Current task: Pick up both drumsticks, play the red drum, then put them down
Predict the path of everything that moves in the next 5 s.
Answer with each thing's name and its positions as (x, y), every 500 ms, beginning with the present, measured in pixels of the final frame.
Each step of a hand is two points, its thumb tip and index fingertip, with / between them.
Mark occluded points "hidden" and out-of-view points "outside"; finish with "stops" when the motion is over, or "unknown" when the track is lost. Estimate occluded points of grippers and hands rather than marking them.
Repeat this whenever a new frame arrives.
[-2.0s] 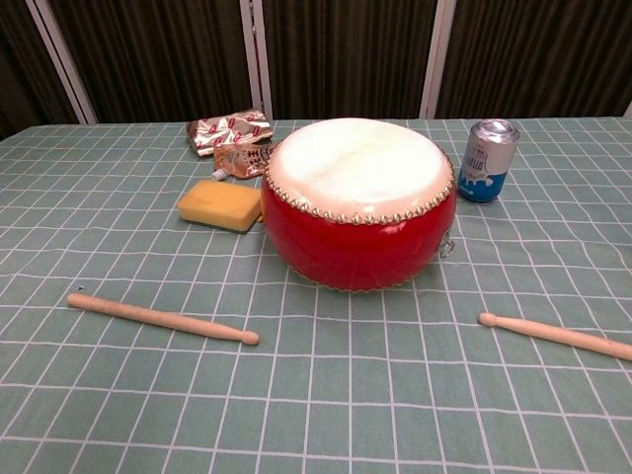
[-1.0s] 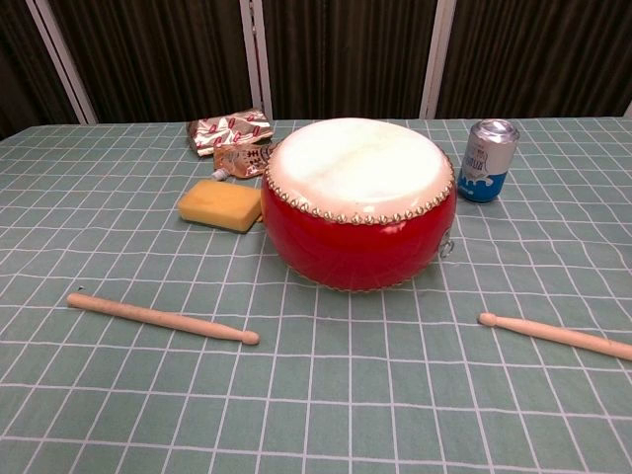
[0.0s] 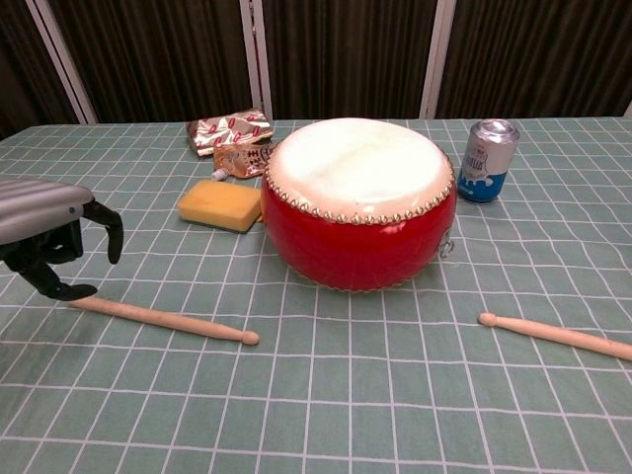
wooden drumstick: (163, 319) (163, 319) (165, 318) (162, 289) (104, 181) (80, 160) (78, 151) (74, 150) (73, 145) (72, 144) (68, 144)
wooden drumstick: (579, 340) (579, 340) (579, 340) (579, 340) (579, 340) (579, 340) (579, 340) (579, 340) (581, 339) (582, 338) (583, 319)
left robot hand: (95, 289)/(114, 261) (121, 313)/(135, 289) (117, 318)/(123, 301) (106, 295)/(108, 278) (32, 201)/(29, 181) (8, 179)/(7, 159) (3, 176)/(2, 156) (1, 173)/(1, 153) (0, 171)/(0, 150) (0, 170)/(0, 149) (0, 165)/(0, 143)

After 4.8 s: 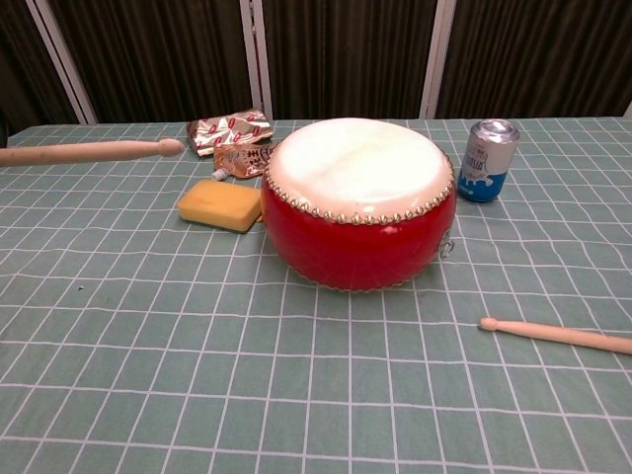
wooden drumstick: (66, 153) (70, 131) (85, 93) (114, 40) (147, 22) (179, 13) (175, 25) (192, 23) (269, 7) (324, 87) (251, 162)
wooden drumstick: (582, 338) (585, 291) (596, 194) (583, 71) (523, 39) (496, 12) (468, 123) (515, 72) (575, 26) (596, 23) (604, 29)
left robot hand: (0, 171)/(0, 149) (0, 157)/(0, 135) (11, 122)/(9, 99) (45, 64)/(40, 40) (92, 41)/(87, 19) (134, 32)/(130, 11) (126, 41)/(123, 19) (141, 44)/(139, 20) (220, 30)/(216, 9) (275, 98)/(276, 76) (199, 176)/(212, 156)
right robot hand: outside outside outside outside outside (587, 19)/(588, 6) (551, 130)/(550, 114) (605, 80)/(602, 59) outside outside outside

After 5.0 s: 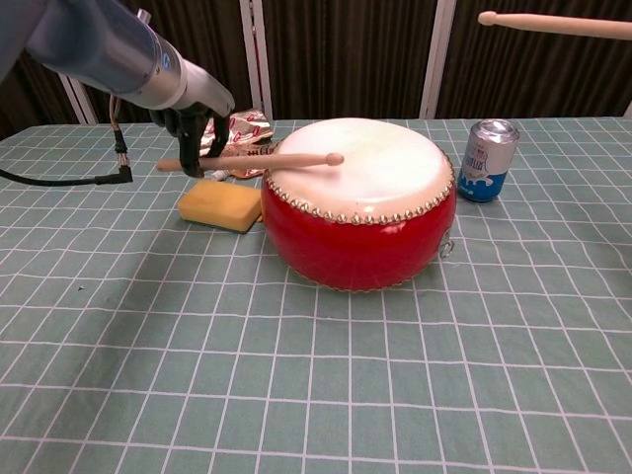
wooden drumstick: (251, 162) (260, 27) hidden hidden (235, 0) (267, 0) (253, 83) (243, 112) (223, 67) (174, 123) (165, 233)
wooden drumstick: (604, 29) (604, 5) (524, 11) (506, 111) (527, 115) (548, 80) (553, 89) (559, 87) (557, 97) (563, 198) (572, 297)
left robot hand: (199, 176)/(212, 156) (209, 47)/(210, 27) outside outside (183, 9)/(181, 0) (218, 11)/(217, 0) (203, 90)/(213, 73) (192, 117)/(205, 95) (171, 82)/(179, 56) (114, 139)/(121, 115) (105, 242)/(112, 222)
right robot hand: outside outside (594, 43)/(598, 19) (586, 119)/(584, 98) outside outside outside outside outside outside outside

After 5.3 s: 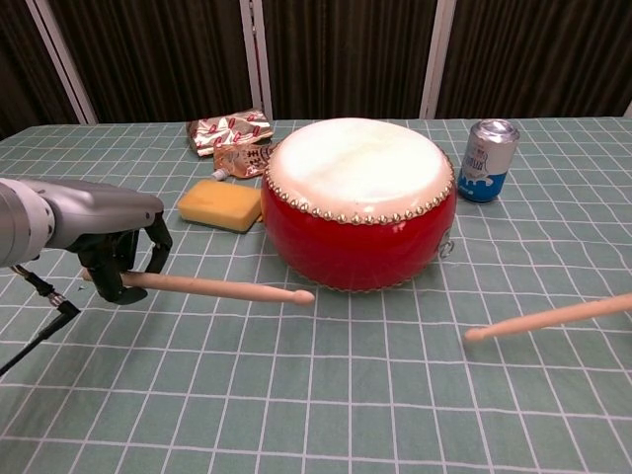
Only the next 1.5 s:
wooden drumstick: (197, 286) (199, 326) stops
wooden drumstick: (571, 314) (591, 324) (592, 332) (592, 333)
left robot hand: (145, 293)/(151, 274) (132, 299)/(153, 272) (115, 274)/(155, 213) outside

